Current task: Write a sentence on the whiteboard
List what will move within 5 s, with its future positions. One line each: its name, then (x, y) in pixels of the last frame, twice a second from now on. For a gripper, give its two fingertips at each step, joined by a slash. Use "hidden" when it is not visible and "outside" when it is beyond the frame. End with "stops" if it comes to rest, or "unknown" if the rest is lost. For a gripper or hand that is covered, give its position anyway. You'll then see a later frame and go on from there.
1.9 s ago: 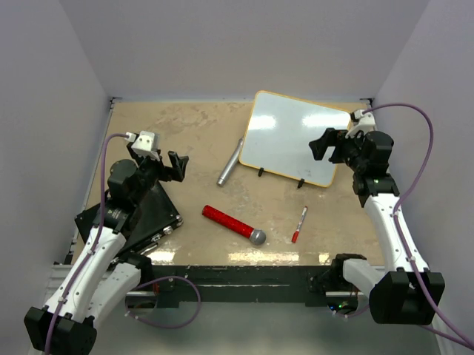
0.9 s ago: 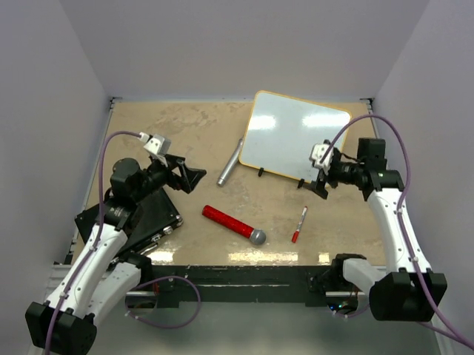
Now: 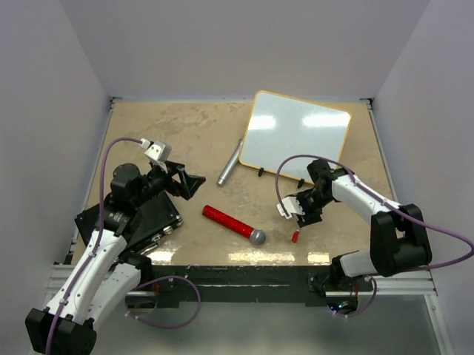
white marker pen: (300, 223) (298, 223) (295, 220) (289, 209) (282, 199) (277, 199) (273, 200) (264, 198) (265, 198) (265, 198) (269, 189)
red marker cap: (295, 237) (289, 230) (283, 222) (276, 208) (270, 194) (265, 195) (261, 197) (251, 196) (252, 197) (228, 181) (219, 180)
robot's left gripper: (185, 166)/(204, 177) (185, 166)/(205, 178) (191, 170)/(208, 183) (221, 191)/(231, 194) (255, 193)/(266, 193) (262, 192)/(269, 192) (267, 191)/(268, 191) (250, 191)/(251, 191) (252, 191)/(253, 192) (227, 179)/(228, 179) (221, 180)/(222, 180)
robot's right gripper: (302, 223)/(295, 209) (304, 224)/(299, 216) (302, 221)/(302, 218) (295, 208)/(295, 206) (286, 201)/(287, 198) (284, 201)/(285, 199) (283, 208)/(285, 193) (277, 213)/(276, 192) (272, 208)/(271, 203) (273, 203)/(273, 201) (279, 193)/(279, 191)

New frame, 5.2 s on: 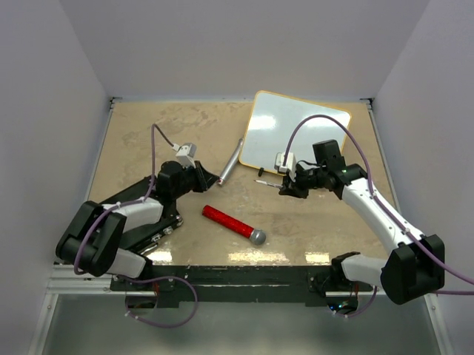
white marker pen: (270, 185) (270, 185) (271, 190) (272, 201) (268, 206) (268, 205) (265, 203) (257, 195) (260, 179) (272, 171) (276, 172)
red marker cap: (216, 180) (208, 191) (207, 190) (207, 190) (207, 190) hidden hidden hidden hidden hidden hidden
robot's left gripper: (216, 177)/(217, 177) (205, 186)/(209, 186) (198, 174)/(213, 176) (239, 184)/(246, 195) (261, 201)/(264, 208) (267, 206)/(267, 206) (262, 206)/(262, 206) (246, 197)/(246, 198) (252, 186)/(252, 186) (261, 178)/(262, 179) (267, 178)/(268, 178)
robot's right gripper: (280, 192)/(280, 189) (280, 192)/(280, 189) (280, 193)/(280, 191) (283, 206)/(282, 204) (278, 209)/(277, 206) (275, 208)/(275, 206) (276, 216)/(273, 193) (284, 190)/(285, 164) (276, 190)/(271, 171) (274, 187)/(268, 170) (273, 181)/(269, 172)

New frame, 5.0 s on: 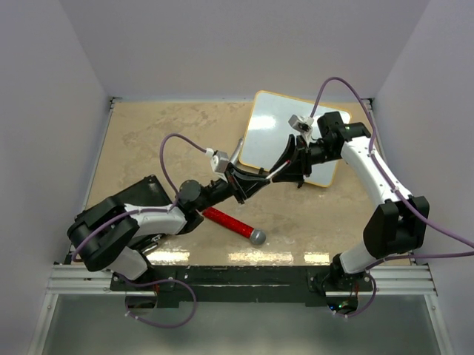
white marker pen: (276, 172) (276, 171) (273, 172) (267, 173) (268, 174) (268, 175) (268, 175) (268, 177) (280, 172) (295, 165) (303, 162)
robot's left gripper: (268, 178)/(268, 178) (267, 175)/(271, 182) (231, 155)/(244, 180) (261, 176)/(267, 196) (265, 182)/(265, 182) (265, 184)/(266, 185) (266, 182)/(266, 183) (265, 180)/(267, 186) (212, 137)/(228, 150) (235, 130)/(245, 135) (245, 127)/(251, 130)
robot's right gripper: (272, 180)/(269, 172) (272, 174)/(271, 172) (274, 169)/(274, 166) (267, 171)/(267, 169) (266, 173)/(266, 171) (261, 181)/(262, 169) (259, 180)/(260, 172) (260, 177)/(260, 174) (288, 162)/(289, 159) (296, 159)/(297, 157) (297, 159)/(298, 157)

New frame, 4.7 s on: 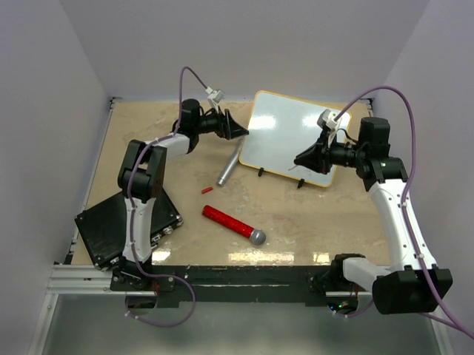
white marker pen: (301, 163) (304, 162) (305, 162) (306, 161) (307, 162) (309, 160) (311, 157) (312, 159) (312, 161) (313, 165) (300, 172)
yellow-framed whiteboard: (295, 138) (295, 138) (296, 138) (297, 137) (299, 124) (299, 115) (296, 117) (292, 127) (295, 144) (292, 160) (289, 167)
robot's left gripper: (240, 128)/(248, 132) (250, 123)/(253, 126) (259, 122)/(260, 122) (261, 119)/(262, 119) (265, 104)/(265, 104) (266, 100)/(267, 100) (267, 103)/(267, 103) (262, 118)/(262, 118) (263, 144)/(263, 144) (257, 156)/(258, 156) (252, 168)/(253, 168)
robot's right gripper: (296, 159)/(297, 157) (300, 158)/(301, 156) (300, 158)/(301, 156) (301, 158)/(302, 156) (302, 158)/(303, 156) (303, 157)/(304, 155) (305, 153)/(306, 151) (306, 154)/(307, 152) (307, 156)/(308, 154) (307, 163)/(308, 160) (297, 171)/(298, 169)

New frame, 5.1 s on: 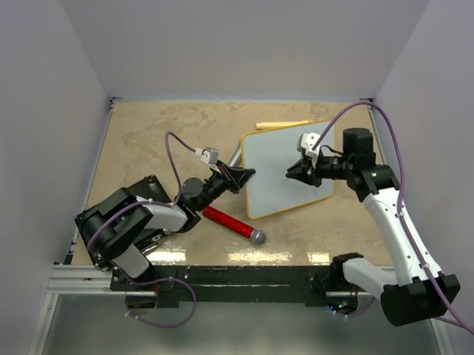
white marker pen: (296, 174) (282, 177) (290, 175) (293, 174) (290, 174) (283, 178) (276, 181) (272, 177) (268, 167) stops
yellow-framed whiteboard: (288, 169) (284, 175) (285, 180) (285, 183) (287, 186) (288, 187) (289, 189) (289, 192) (290, 192) stops
robot's left gripper: (253, 169)/(253, 170) (249, 179)/(250, 179) (252, 184)/(253, 184) (251, 186)/(252, 186) (253, 188)/(254, 188) (254, 188)/(254, 188) (254, 191)/(254, 191) (254, 192)/(255, 192) stops
robot's right gripper: (287, 173)/(288, 170) (273, 176)/(273, 173) (281, 175)/(281, 172) (285, 173)/(286, 170) (281, 173)/(282, 170) (269, 180)/(270, 177) (268, 180)/(268, 177) (261, 176)/(262, 174) (259, 164)/(260, 161) stops

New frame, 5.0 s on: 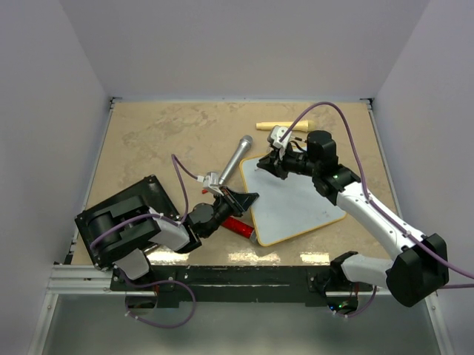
white marker pen: (268, 165) (269, 169) (270, 173) (271, 175) (272, 173) (273, 169) (273, 170) (273, 171) (278, 167) (278, 168) (279, 173)
robot's right gripper: (258, 163)/(259, 161) (258, 167)/(259, 164) (260, 175)/(261, 172) (261, 175)/(262, 173) (263, 171)/(264, 169) (264, 167)/(265, 164) (266, 173)/(267, 171) (263, 170)/(264, 168) (270, 165)/(271, 162) (269, 166)/(270, 164) (270, 172)/(271, 170)

